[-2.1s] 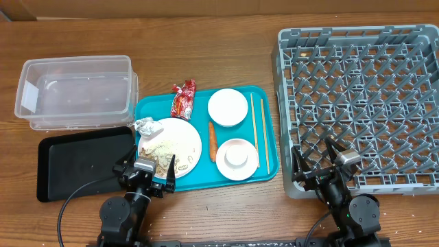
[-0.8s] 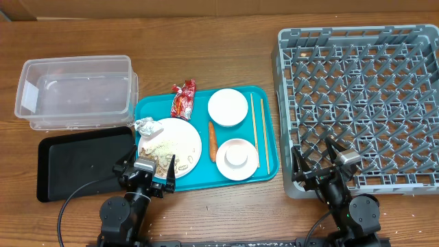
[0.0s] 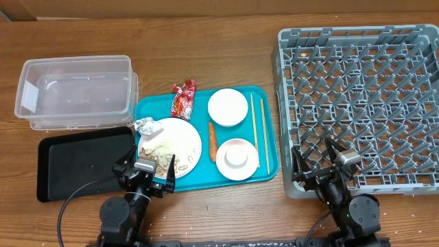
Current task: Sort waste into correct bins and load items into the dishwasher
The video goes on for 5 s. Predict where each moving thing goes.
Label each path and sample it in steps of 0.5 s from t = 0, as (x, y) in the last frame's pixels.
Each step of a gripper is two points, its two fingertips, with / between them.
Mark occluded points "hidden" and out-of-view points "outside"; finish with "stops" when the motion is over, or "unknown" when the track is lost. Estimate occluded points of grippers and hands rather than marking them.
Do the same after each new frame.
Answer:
small white cup: (236, 155) (236, 155) (236, 155) (236, 155) (236, 155) (236, 155) hidden (257, 129) (269, 130) (289, 131) (307, 132)
robot's left gripper: (137, 147)/(173, 156) (156, 143)/(190, 163) (152, 137)/(187, 157) (146, 110)/(184, 124) (95, 129)/(135, 114) (91, 135)/(130, 118) (91, 136)/(130, 119) (91, 136)/(131, 118) (93, 135)/(132, 118) (95, 133)/(134, 117) (100, 132)/(138, 115)
robot's right gripper: (294, 148)/(326, 139) (286, 154)/(316, 140) (300, 156)/(334, 147) (273, 123)/(307, 122) (227, 158)/(258, 153) (226, 157)/(253, 153) (231, 161)/(250, 158) (241, 145)/(262, 143) (304, 116)/(328, 121) (304, 123)/(331, 128) (270, 114)/(300, 114)

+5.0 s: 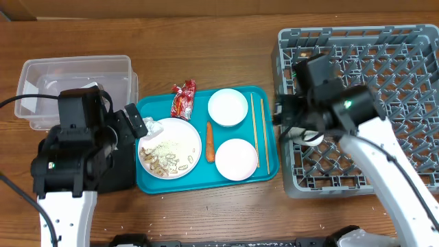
white bowl: (228, 107) (228, 107) (228, 107) (229, 112) (281, 65) (384, 57) (379, 70) (370, 72) (365, 70) (364, 68) (361, 68)
robot's left gripper: (100, 132)/(137, 115) (107, 130)/(142, 114) (115, 126)/(151, 109) (49, 136)/(98, 113) (32, 153)/(83, 127) stops
robot's right gripper: (275, 114)/(306, 115) (236, 106)/(260, 107) (242, 111)/(254, 112) (253, 113)/(254, 113) (323, 72)/(324, 72) (415, 73)/(415, 73) (382, 83)/(382, 83) (377, 82)/(377, 82) (371, 78)/(371, 78) (372, 74)/(372, 74) (368, 73)/(368, 73)

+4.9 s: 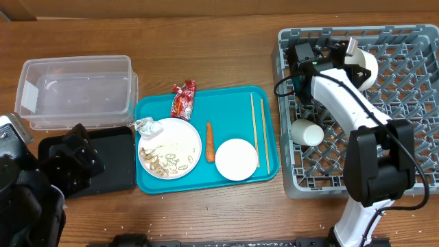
white bowl: (361, 69) (357, 66) (354, 72) (340, 82) (333, 89) stops
shallow pale pink bowl: (237, 159) (237, 159) (237, 159) (237, 159) (237, 159) (237, 160) (244, 150) (275, 84) (321, 82) (366, 79) (391, 82)
robot's right gripper: (370, 76)/(370, 76) (366, 69)/(366, 69) (363, 75)/(364, 75) (317, 84)/(338, 76) (254, 104)/(279, 99) (250, 163)/(266, 159) (261, 160)/(261, 160) (317, 84)/(317, 84) (422, 80)/(422, 80) (406, 88)/(406, 88) (413, 86)/(413, 86)

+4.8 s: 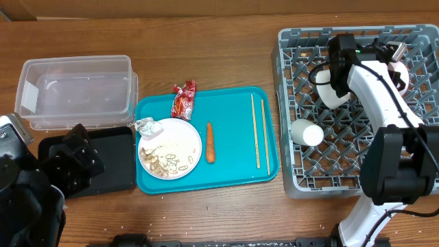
shallow pale pink bowl: (394, 78) (388, 87) (382, 95) (373, 103) (368, 106) stops
wooden chopstick: (254, 130) (254, 130) (254, 130) (254, 130) (254, 130) (253, 123) (251, 110) (249, 97) (266, 94) (289, 97) hidden
robot's right gripper: (406, 88)/(406, 88) (423, 90)/(424, 90) (392, 88)/(406, 90) (358, 83)/(385, 85) (283, 110)/(306, 110) (248, 139)/(265, 137) (251, 141)/(260, 140) (252, 130)/(253, 130) (294, 91)/(295, 91) (290, 103)/(300, 101) (254, 124)/(263, 122)

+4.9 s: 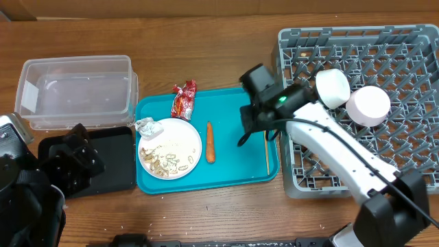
wooden chopstick: (265, 137) (263, 137) (267, 131) (281, 115) (294, 99) hidden hidden hidden hidden hidden hidden
robot's left gripper: (32, 153)/(84, 127) (32, 153)/(84, 127) (32, 153)/(84, 127) (32, 153)/(84, 127) (32, 153)/(84, 127) (32, 153)/(84, 127) (32, 153)/(84, 127) (36, 151)/(87, 126) (78, 143)/(122, 122) (143, 126)/(178, 108) (205, 140)/(236, 138)
robot's right gripper: (253, 122)/(262, 120) (260, 129)/(270, 128) (265, 134)/(265, 134) (271, 79)/(271, 79) (297, 75)/(303, 74) (288, 69)/(313, 66) (327, 124)/(377, 115) (340, 145)/(391, 135) stops

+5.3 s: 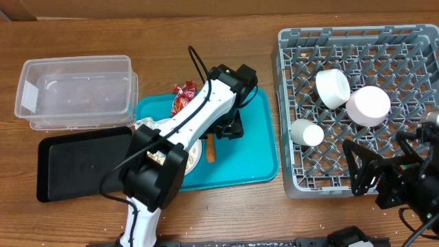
orange carrot: (210, 142) (211, 142) (211, 139) (187, 123) (114, 93) (100, 104) hidden (95, 111) (96, 110) stops
red snack wrapper: (183, 99) (183, 99) (183, 99) hidden (183, 99) (183, 99) (183, 99) (183, 101) (161, 100) (134, 98) (107, 97)
robot's left gripper: (206, 139)/(228, 138) (206, 147)/(222, 147) (212, 147)/(214, 147) (188, 120)/(195, 119) (113, 92)/(119, 87) (88, 84)/(93, 76) (136, 86)/(167, 71) (162, 99)/(189, 95) (175, 109)/(177, 109) (111, 78)/(114, 76) (99, 91)/(116, 77)

